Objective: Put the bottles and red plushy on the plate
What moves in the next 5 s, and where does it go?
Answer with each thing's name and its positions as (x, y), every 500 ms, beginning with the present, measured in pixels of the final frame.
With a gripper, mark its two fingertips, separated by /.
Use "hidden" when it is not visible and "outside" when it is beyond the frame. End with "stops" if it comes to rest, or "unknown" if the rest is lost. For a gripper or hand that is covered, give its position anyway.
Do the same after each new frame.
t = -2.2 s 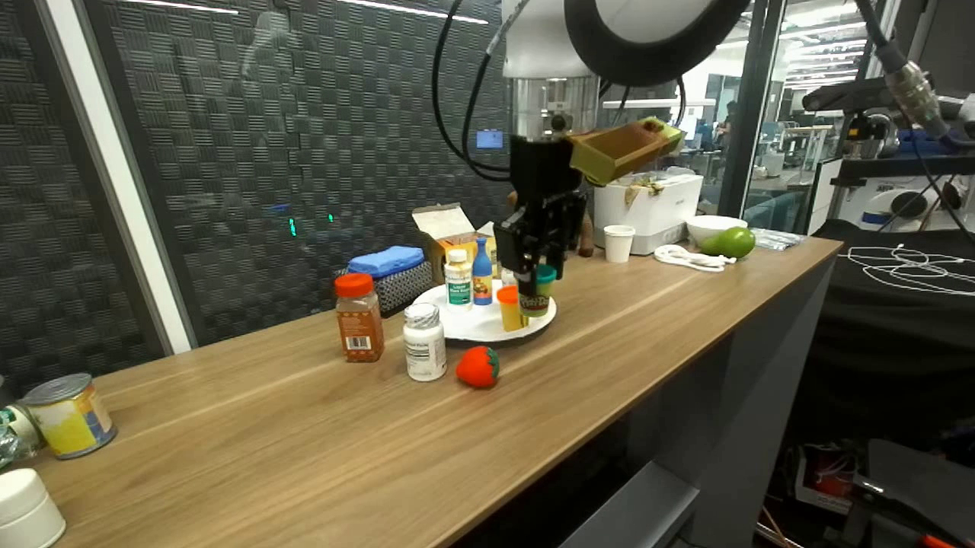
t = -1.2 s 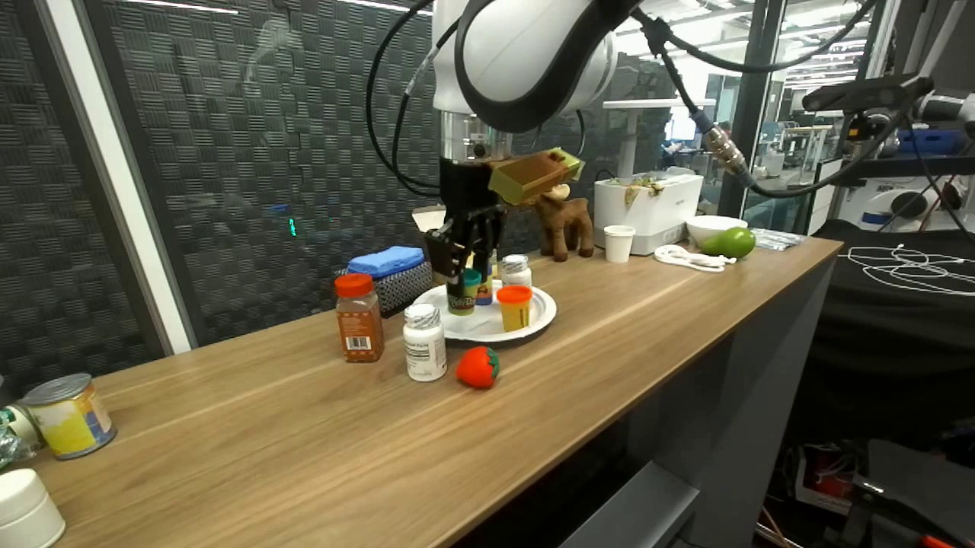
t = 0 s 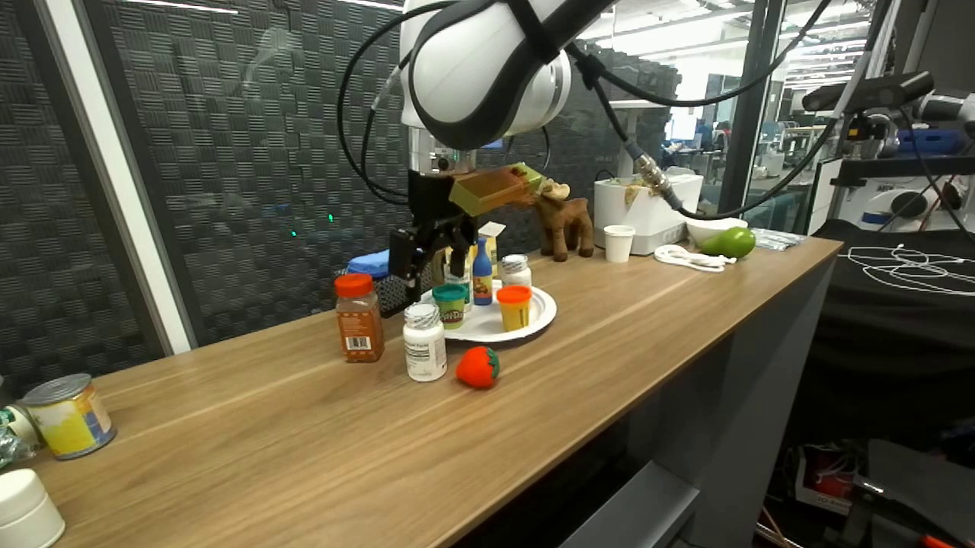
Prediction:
large white pill bottle: (425, 342) (425, 342) (425, 342) (425, 342) (425, 342) (425, 342) (426, 342) (432, 319) (445, 285) (463, 270) (481, 255)
gripper: (455, 276)/(416, 300) (413, 232)/(361, 255) (390, 243)/(336, 270) (432, 256)/(380, 287) (445, 281)/(391, 314) (455, 301)/(403, 336) (440, 308)/(407, 331) (443, 296)/(418, 312) (467, 246)/(443, 261) (495, 236)/(474, 250) (498, 227)/(477, 239)

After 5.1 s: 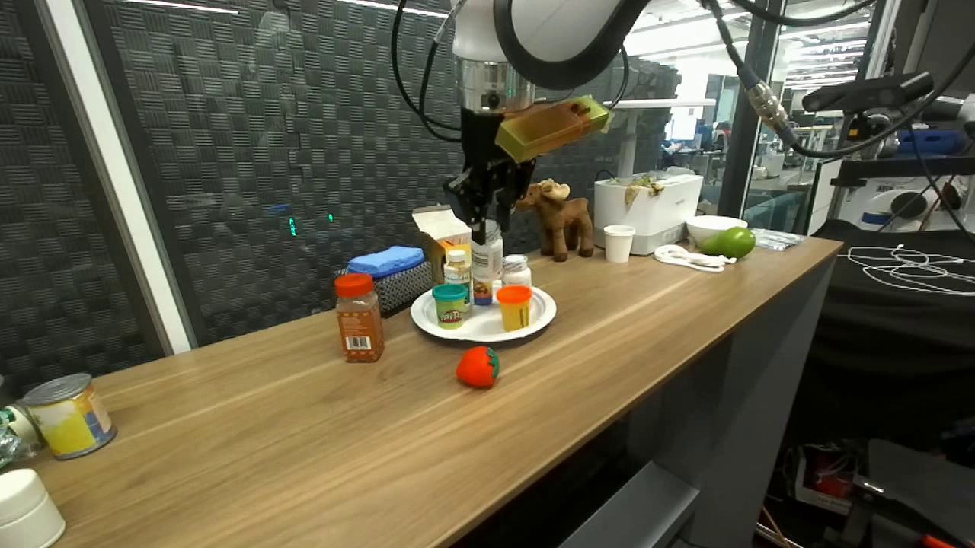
large white pill bottle: (486, 251) (486, 269) (487, 284) stops
spice jar with red lid: (360, 320) (360, 320) (360, 320) (360, 320) (360, 320) (360, 320) (360, 320) (360, 320) (357, 320) (356, 298) (386, 268)
gripper: (500, 230)/(479, 241) (502, 247)/(480, 257) (505, 260)/(477, 272) (506, 243)/(461, 262) (447, 216)/(396, 235) (388, 246)/(342, 264) (389, 277)/(353, 299) (371, 274)/(339, 296) (356, 285)/(339, 299) (356, 268)/(335, 282) (383, 227)/(357, 241)

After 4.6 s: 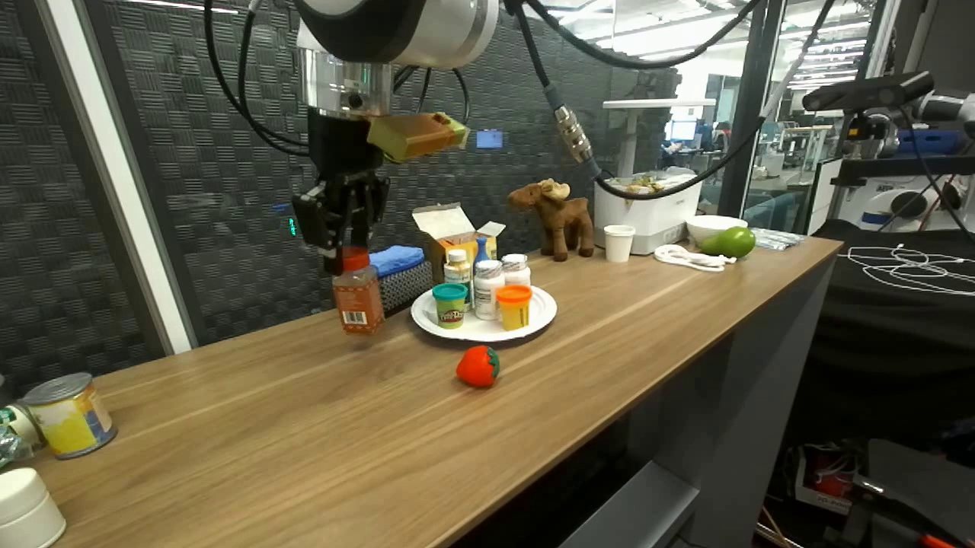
spice jar with red lid: (356, 292) (394, 262) (447, 267) (481, 272) (480, 280) (476, 288) (482, 290) (489, 292) (496, 293) (503, 294) (508, 292)
gripper: (358, 258)/(335, 272) (393, 223)/(367, 237) (452, 227)/(426, 241) (490, 239)/(467, 251) (484, 247)/(459, 255) (486, 261)/(461, 269) (489, 260)/(465, 267) (497, 267)/(473, 276) (501, 266)/(478, 275) (509, 264)/(487, 274) (522, 265)/(491, 280)

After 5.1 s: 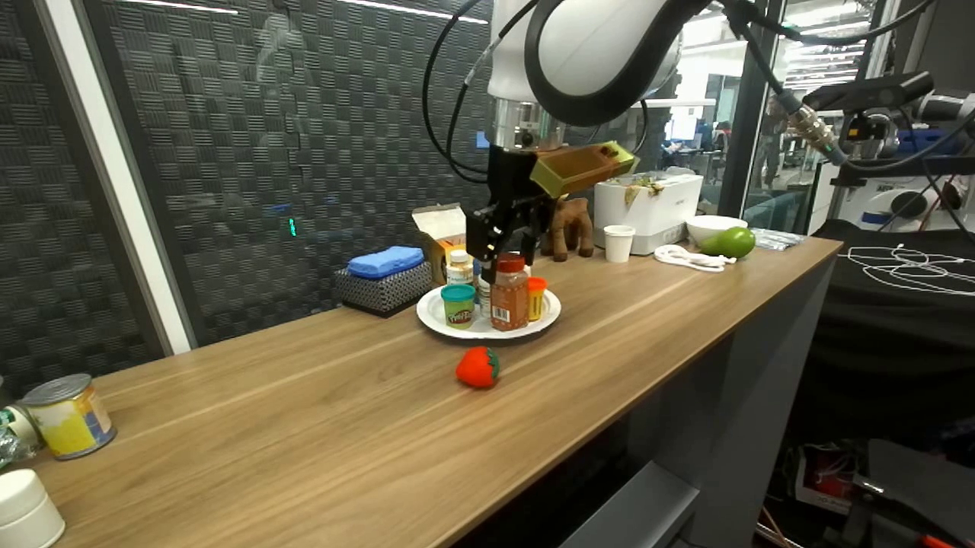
red strawberry plushy: (478, 367) (478, 367) (478, 367) (479, 367) (484, 367) (482, 363) (489, 317) (483, 311) (479, 316) stops
gripper: (523, 264)/(489, 281) (502, 246)/(456, 272) (513, 286)/(454, 314) (520, 334)/(458, 357) (512, 363)/(465, 383) (498, 366)/(466, 380) (504, 319)/(474, 333) (499, 312)/(470, 325) (500, 320)/(464, 336) (497, 311)/(444, 335) (504, 266)/(451, 297)

